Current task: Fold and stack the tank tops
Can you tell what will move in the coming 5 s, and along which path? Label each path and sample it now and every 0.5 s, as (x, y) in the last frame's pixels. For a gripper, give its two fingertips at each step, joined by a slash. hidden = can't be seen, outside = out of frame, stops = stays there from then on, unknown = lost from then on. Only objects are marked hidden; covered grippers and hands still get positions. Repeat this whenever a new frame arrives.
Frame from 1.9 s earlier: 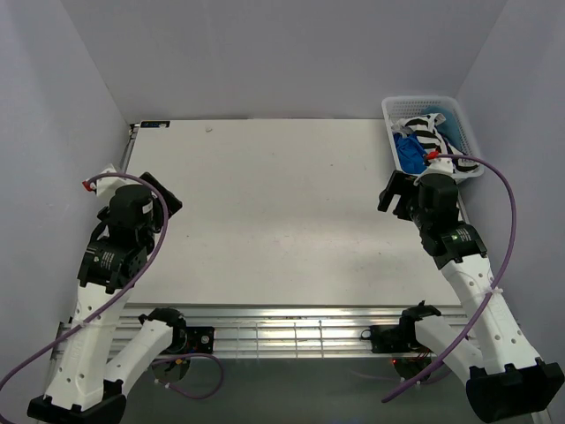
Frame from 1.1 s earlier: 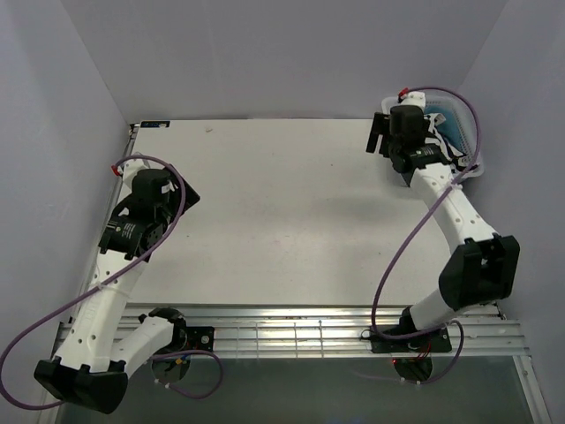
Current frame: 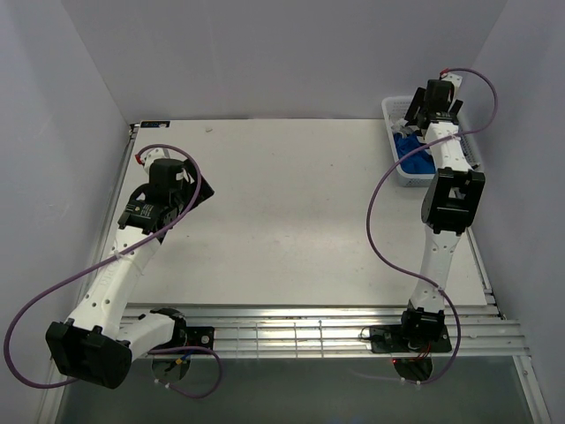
black-and-white striped tank top: (433, 140) (432, 141) (424, 141) (375, 108) (298, 137) (280, 239) stops
robot's left gripper: (182, 204)/(208, 187) (182, 204)/(208, 187) (181, 202)/(207, 186) (183, 201)/(209, 185) (178, 203)/(204, 186) (192, 225)/(216, 209) (217, 269)/(238, 253) (228, 268)/(248, 255) (242, 257)/(242, 257) (233, 245)/(233, 245) (231, 248)/(231, 248)
robot's right gripper: (415, 117)/(439, 125) (419, 122)/(421, 123) (402, 129)/(402, 130) (384, 66)/(384, 66) (310, 75)/(310, 75) (316, 195)/(340, 190) (312, 258)/(336, 252) (294, 282)/(317, 275) (295, 280)/(321, 277) (284, 266)/(311, 268) (294, 263)/(296, 263)

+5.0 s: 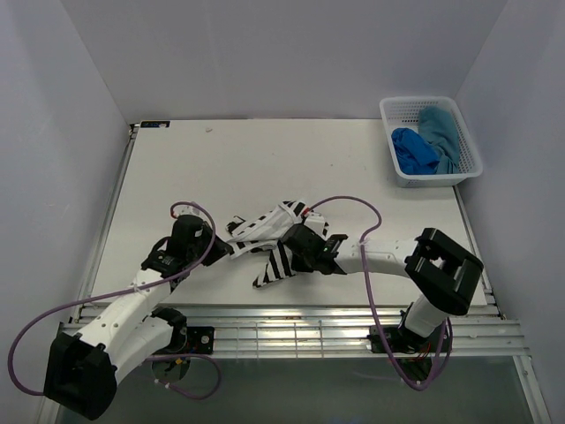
black-and-white striped tank top: (281, 241) (282, 219) (269, 193) (279, 194) (295, 207) (293, 196) stops
robot's left gripper: (231, 247)/(231, 247) (198, 162)/(198, 162) (129, 137)/(129, 137) (156, 147)/(156, 147) (166, 193)/(184, 172) (196, 207)/(216, 187) (211, 236)/(231, 218) (220, 226)/(232, 216) (228, 221)/(228, 221) (227, 230)/(227, 230) (227, 233)/(227, 233)
robot's right gripper: (294, 263)/(296, 263) (346, 192)/(346, 192) (385, 145)/(386, 145) (374, 139)/(374, 139) (312, 139)/(331, 124) (325, 209)/(350, 204) (328, 247)/(352, 252) (328, 249)/(351, 256) (327, 257)/(351, 263) (328, 256)/(352, 264) (336, 255)/(344, 258)

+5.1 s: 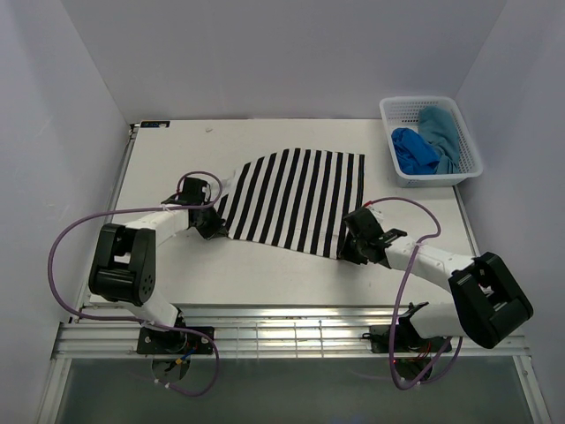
black-and-white striped tank top: (290, 199) (281, 191) (258, 190) (270, 181) (276, 104) (297, 218) (305, 252) (302, 246) (289, 207) (282, 200) (282, 201)
robot's left gripper: (227, 232)/(227, 232) (215, 192)/(215, 192) (165, 127)/(165, 127) (210, 102)/(210, 102) (207, 112)/(207, 112) (208, 228)/(229, 216) (224, 227)/(246, 214) (228, 229)/(251, 216) (216, 187)/(236, 173) (212, 183)/(233, 171) (208, 211)/(231, 195)
robot's right gripper: (341, 255)/(343, 256) (343, 204)/(344, 204) (374, 163)/(375, 163) (357, 115)/(358, 115) (367, 125)/(367, 125) (355, 233)/(380, 234) (350, 221)/(374, 221) (341, 226)/(363, 230) (327, 190)/(347, 194) (327, 183)/(348, 186) (345, 216)/(369, 219)

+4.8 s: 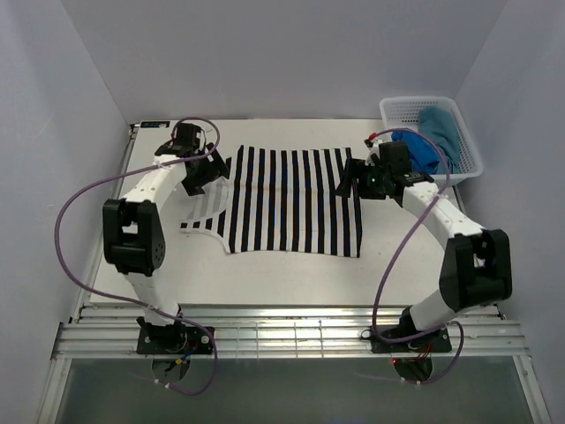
black-and-white striped tank top: (282, 201) (282, 201) (282, 201) (282, 201) (282, 202) (282, 207) (282, 212) (284, 217) (283, 212) (281, 205) (280, 203)
robot's left gripper: (205, 191)/(228, 177) (214, 256)/(237, 238) (219, 260)/(235, 246) (231, 249)/(231, 249) (232, 250)/(232, 250) (232, 250)/(232, 250) (232, 255)/(232, 255) (229, 268)/(229, 268) (232, 245)/(232, 245) (235, 226)/(235, 226) (232, 217)/(232, 217)
robot's right gripper: (336, 192)/(359, 194) (348, 226)/(372, 230) (348, 236)/(372, 241) (349, 240)/(373, 245) (344, 257)/(368, 264) (348, 253)/(359, 257) (357, 257)/(357, 257) (359, 271)/(359, 271) (358, 251)/(358, 251) (358, 230)/(359, 230) (359, 219)/(359, 219)

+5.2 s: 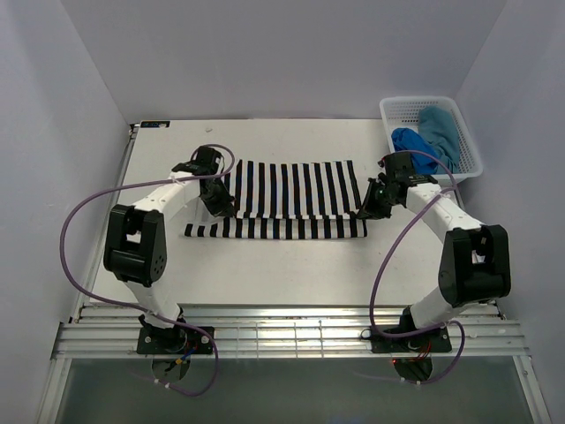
black-and-white striped tank top: (280, 202) (280, 202) (280, 202) (278, 204) (274, 223) (273, 229) stops
robot's left gripper: (233, 214)/(233, 214) (227, 218)/(240, 209) (225, 211)/(247, 196) (225, 233)/(246, 217) (216, 269)/(237, 251) (217, 203)/(241, 187) (220, 185)/(244, 175) (219, 187)/(240, 180) (226, 186)/(233, 184) (229, 185)/(229, 185) (231, 185)/(231, 185)
robot's right gripper: (358, 217)/(358, 217) (351, 215)/(360, 219) (342, 205)/(364, 212) (329, 226)/(351, 231) (331, 253)/(353, 259) (330, 207)/(353, 212) (333, 178)/(357, 182) (338, 180)/(362, 185) (340, 180)/(364, 185) (337, 176)/(361, 180) (331, 171)/(354, 175)

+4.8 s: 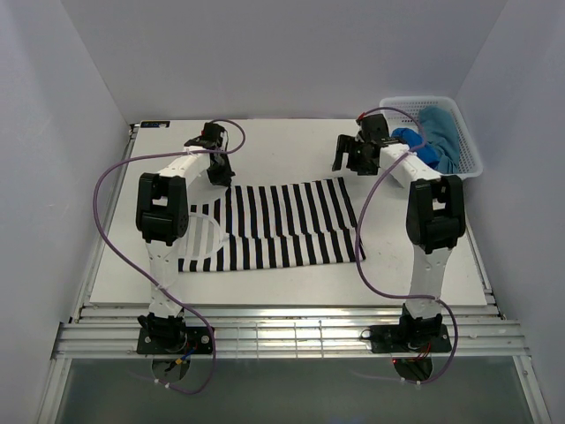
robot's left gripper: (230, 185)/(230, 185) (231, 185)/(231, 185) (232, 185)/(232, 185) (232, 184)/(232, 184) (230, 188)/(230, 188) (228, 201)/(228, 201) (226, 211)/(226, 211) (226, 220)/(226, 220) (222, 230)/(233, 224) (217, 219)/(240, 207) (223, 225)/(245, 211)
robot's right gripper: (334, 170)/(357, 174) (334, 176)/(348, 178) (336, 178)/(344, 180) (339, 177)/(340, 177) (342, 177)/(343, 177) (346, 189)/(347, 189) (350, 202)/(351, 202) (352, 209)/(353, 209) (348, 221)/(355, 221) (339, 211)/(362, 211) (316, 223)/(337, 222)

